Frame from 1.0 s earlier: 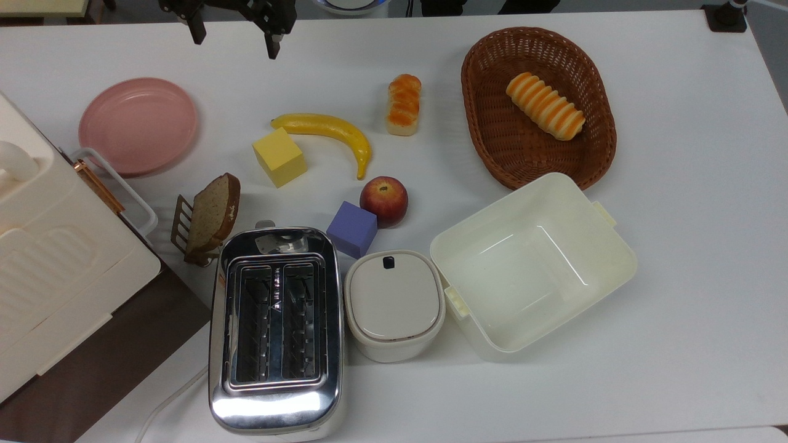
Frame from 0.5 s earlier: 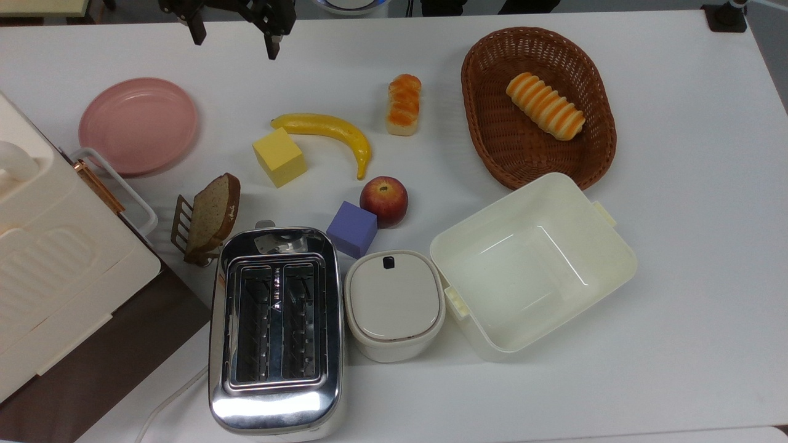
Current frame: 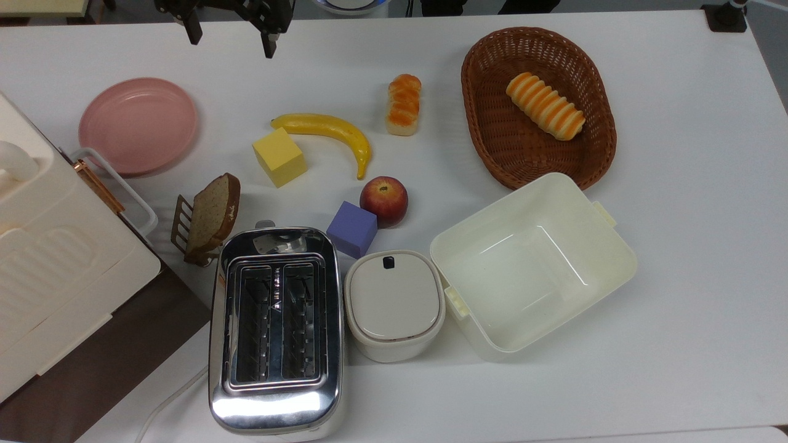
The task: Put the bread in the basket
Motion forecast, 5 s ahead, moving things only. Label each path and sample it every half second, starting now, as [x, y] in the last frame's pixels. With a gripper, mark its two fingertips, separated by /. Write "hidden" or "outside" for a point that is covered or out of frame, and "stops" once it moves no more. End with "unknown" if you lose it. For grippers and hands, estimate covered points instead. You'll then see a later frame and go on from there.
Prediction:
gripper: [201, 37]/[267, 49] [206, 31]/[273, 40] [209, 32]/[274, 41] [213, 35]/[278, 44] [262, 56]/[324, 59] [319, 60]/[376, 58] [359, 62]/[415, 57] [368, 63]/[423, 57] [367, 71]/[423, 66] [372, 72]/[425, 67] [381, 84]/[432, 87]

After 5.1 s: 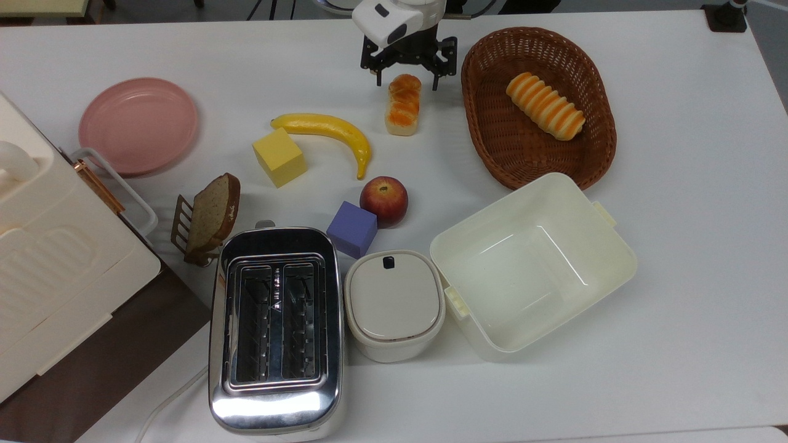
small golden bread loaf: [404, 105] [404, 105] [404, 105] [405, 105] [409, 108] [421, 107] [474, 88] [519, 76] [523, 100] [522, 131] [512, 129]
gripper: [383, 84]/[433, 87] [386, 95]/[434, 98] [386, 102]/[434, 104] [388, 112]/[427, 114] [403, 117]/[412, 117] [412, 115]/[420, 116] [477, 93]/[485, 93] [514, 83]/[523, 82] [499, 84]/[540, 81] [457, 83]/[513, 85] [264, 28]/[328, 46]

